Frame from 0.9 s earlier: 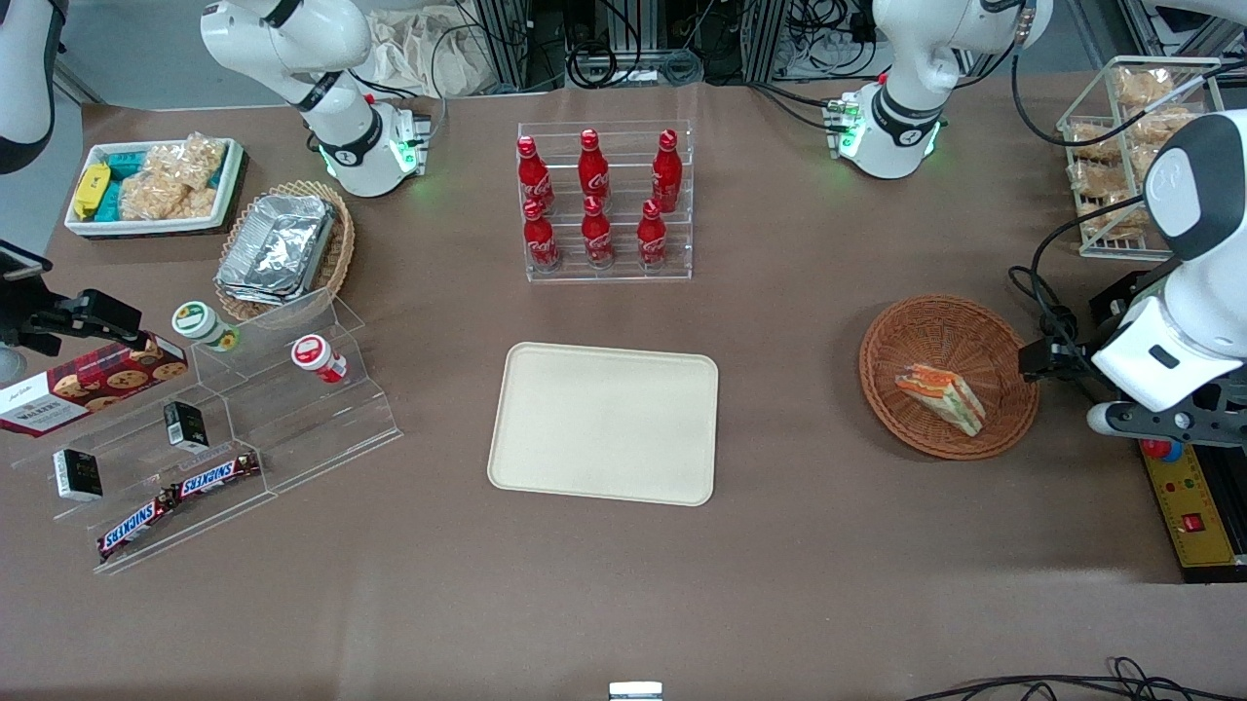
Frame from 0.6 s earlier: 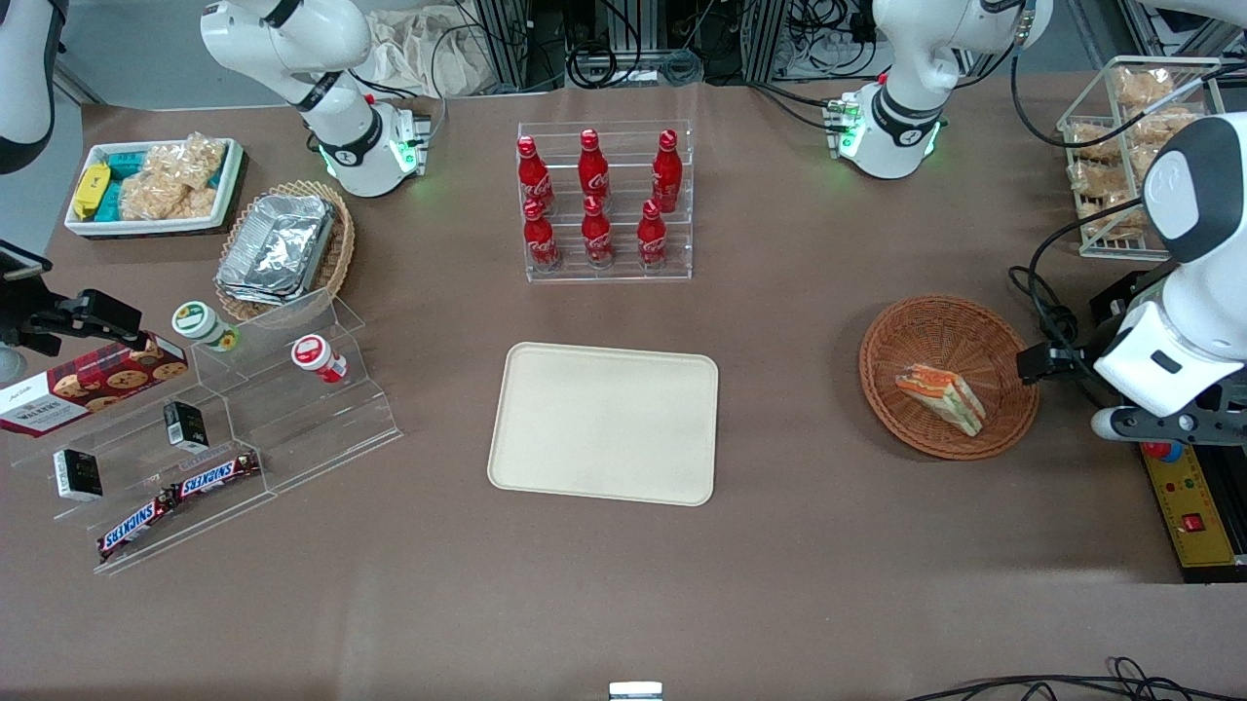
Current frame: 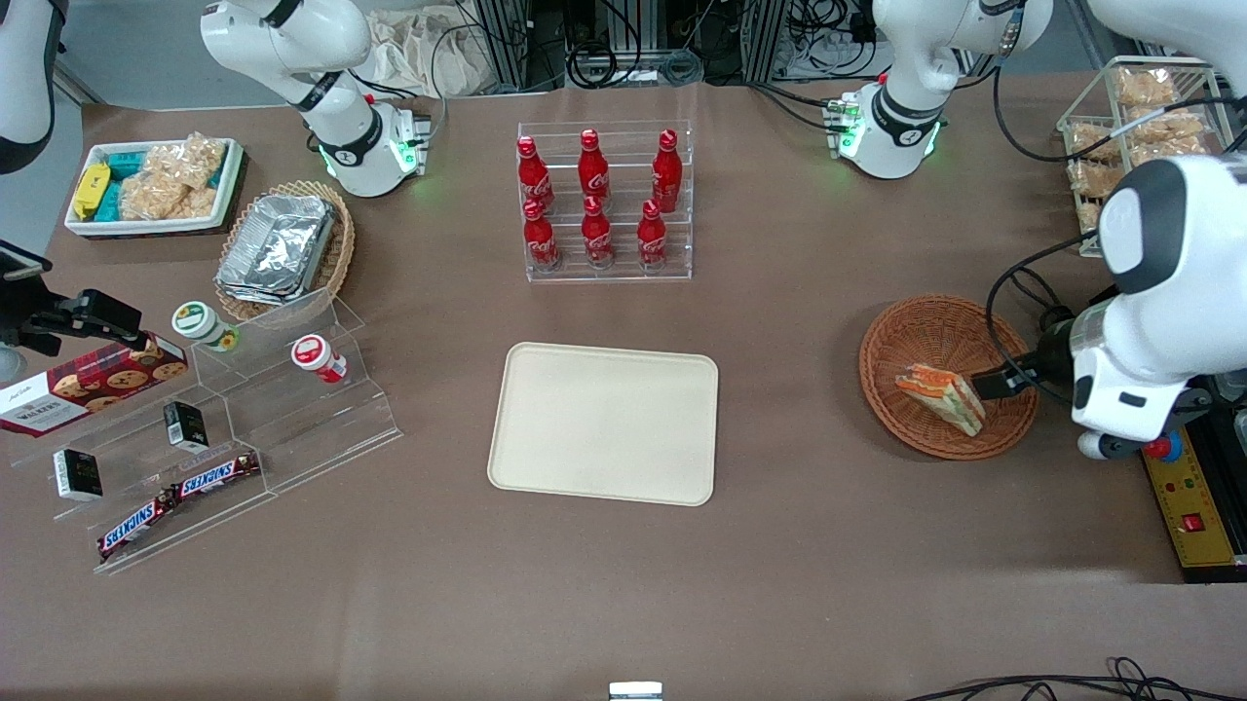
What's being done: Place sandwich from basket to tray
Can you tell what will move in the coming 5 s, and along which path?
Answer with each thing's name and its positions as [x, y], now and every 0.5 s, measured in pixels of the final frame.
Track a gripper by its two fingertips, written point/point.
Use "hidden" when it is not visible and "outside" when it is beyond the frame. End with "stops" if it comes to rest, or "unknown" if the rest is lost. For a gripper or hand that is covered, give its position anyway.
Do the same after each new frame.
wrapped triangular sandwich: [941, 397] [941, 397] [941, 397] [941, 397] [944, 396] [892, 408] [785, 434] [701, 457] [689, 451] [679, 446] [678, 446]
gripper: [985, 396]/[1043, 364] [959, 428]/[998, 387] [942, 415]/[974, 373] [934, 408]/[958, 376] [946, 417]/[956, 401] [954, 389]/[964, 381] [815, 394]/[829, 392] [693, 440]/[705, 441] [670, 434]/[681, 435] [665, 437]/[710, 440] [781, 444]/[844, 436]

